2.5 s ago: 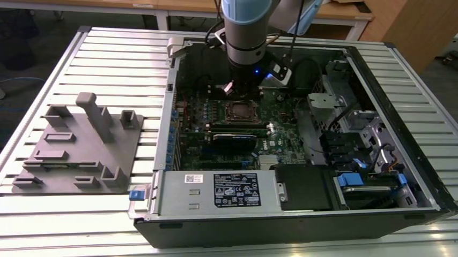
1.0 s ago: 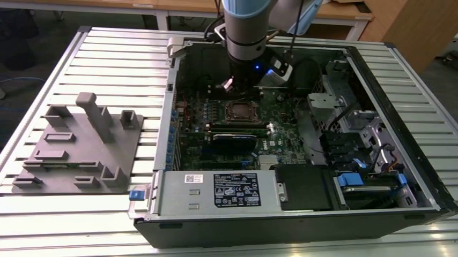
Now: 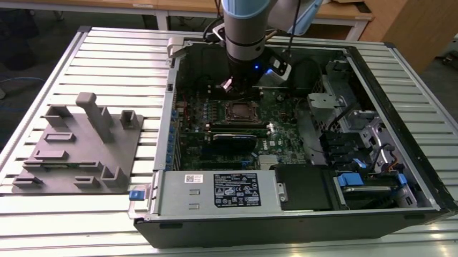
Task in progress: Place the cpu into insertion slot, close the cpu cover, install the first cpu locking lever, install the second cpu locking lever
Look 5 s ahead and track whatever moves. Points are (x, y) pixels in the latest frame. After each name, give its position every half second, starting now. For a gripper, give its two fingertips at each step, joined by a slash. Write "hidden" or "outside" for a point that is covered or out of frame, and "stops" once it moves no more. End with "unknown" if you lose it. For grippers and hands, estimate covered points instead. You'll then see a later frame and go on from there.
gripper: (244, 98)/(244, 98) (243, 98)/(243, 98) (243, 98)/(243, 98) (243, 97)/(243, 97) (244, 95)/(243, 96) (243, 94)/(243, 94) (243, 93)/(243, 93) (244, 89)/(244, 90) stops

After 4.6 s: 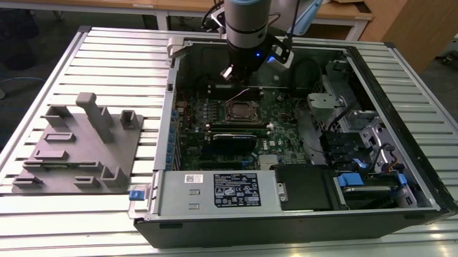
gripper: (244, 86)/(244, 86) (244, 86)/(243, 87) (245, 87)/(245, 87) (247, 88)/(247, 88) (249, 89)/(248, 89) (249, 87)/(249, 87) (251, 88)/(250, 88) stops

